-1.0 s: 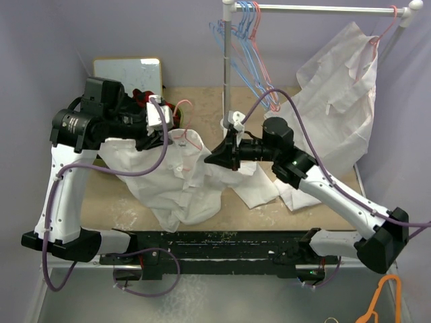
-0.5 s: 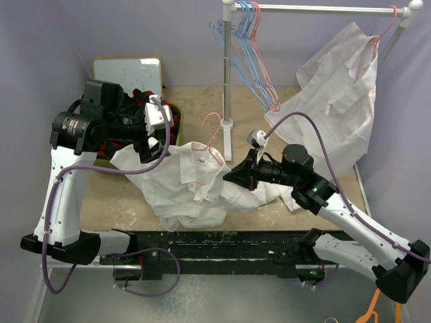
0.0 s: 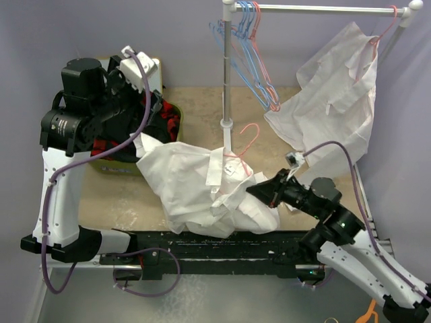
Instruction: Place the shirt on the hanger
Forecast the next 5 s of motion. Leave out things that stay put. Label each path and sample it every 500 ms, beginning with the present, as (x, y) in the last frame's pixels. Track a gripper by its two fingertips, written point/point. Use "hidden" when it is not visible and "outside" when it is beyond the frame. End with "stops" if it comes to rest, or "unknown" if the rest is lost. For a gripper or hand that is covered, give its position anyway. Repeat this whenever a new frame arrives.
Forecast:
white collared shirt: (205, 188) (222, 189) (237, 175) (252, 161) (270, 147) (288, 135) (296, 122) (304, 118) (304, 122) stops
pink hanger: (235, 161) (267, 162) (288, 137) (309, 111) (325, 87) (329, 61) (333, 40) (339, 38) (334, 47) stops
robot's left gripper: (136, 83)/(161, 104) (115, 82)/(147, 92) (107, 88)/(140, 95) (109, 92)/(140, 101) (133, 111)/(156, 129) (143, 120)/(162, 138) (144, 120)/(163, 138) (145, 120)/(164, 138) (141, 120)/(160, 136) (134, 123)/(155, 137) (118, 123)/(142, 135)
robot's right gripper: (247, 187)/(247, 187) (271, 183)/(272, 183) (284, 165)/(284, 165) (307, 133)/(308, 133) (332, 118)/(333, 118) (338, 91)/(338, 91) (337, 62)/(338, 62) (344, 58)/(344, 58) (334, 69)/(339, 68) (316, 41)/(345, 34) (269, 51)/(290, 57)

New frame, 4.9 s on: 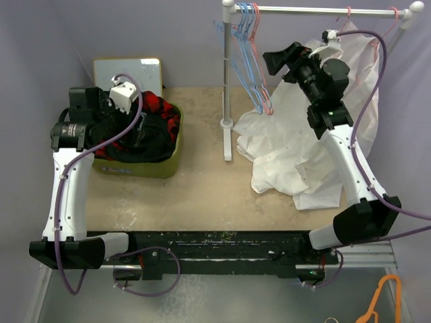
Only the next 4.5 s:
white collared shirt: (306, 122) (306, 122) (310, 120) (316, 118) (319, 117) stops
pink hanger: (335, 49) (337, 49) (349, 48) (358, 49) stops
robot's left gripper: (120, 122)/(144, 134) (115, 125)/(139, 136) (110, 125)/(135, 136) (109, 124)/(134, 134) (97, 113)/(125, 119) (102, 127)/(130, 133) (111, 145)/(136, 152) (112, 149)/(137, 156) (118, 149)/(142, 158) (122, 150)/(144, 158)
robot's right gripper: (266, 53)/(287, 57) (287, 43)/(311, 52) (304, 59)/(327, 69) (310, 55)/(333, 64) (278, 76)/(300, 78) (267, 129)/(286, 133) (278, 144)/(297, 154) (272, 147)/(290, 157) (261, 152)/(276, 154) (260, 154)/(275, 155)

